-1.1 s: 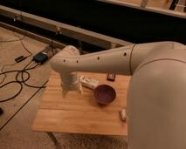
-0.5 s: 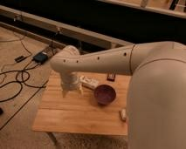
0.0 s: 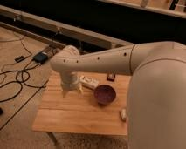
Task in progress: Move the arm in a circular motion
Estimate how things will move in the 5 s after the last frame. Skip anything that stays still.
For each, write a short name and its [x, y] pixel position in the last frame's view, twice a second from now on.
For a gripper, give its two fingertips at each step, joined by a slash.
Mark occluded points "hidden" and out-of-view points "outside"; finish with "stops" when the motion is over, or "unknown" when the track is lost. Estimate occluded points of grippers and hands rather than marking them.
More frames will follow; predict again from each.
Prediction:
robot's right gripper: [65, 98]/[83, 96] [65, 98]/[83, 96] [65, 98]/[83, 96] [67, 98]/[85, 96] [81, 89]/[98, 89] [82, 80]/[98, 80] [71, 77]/[86, 76] [58, 86]/[73, 82] [55, 98]/[72, 92] [71, 98]/[88, 95] [89, 90]/[106, 90]

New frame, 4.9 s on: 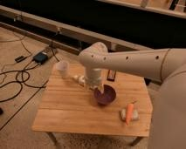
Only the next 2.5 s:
robot's right gripper: [86, 92]/[104, 92] [90, 81]/[106, 81] [76, 78]/[90, 76] [63, 87]/[78, 83] [67, 96]/[83, 91] [81, 93]/[98, 92]

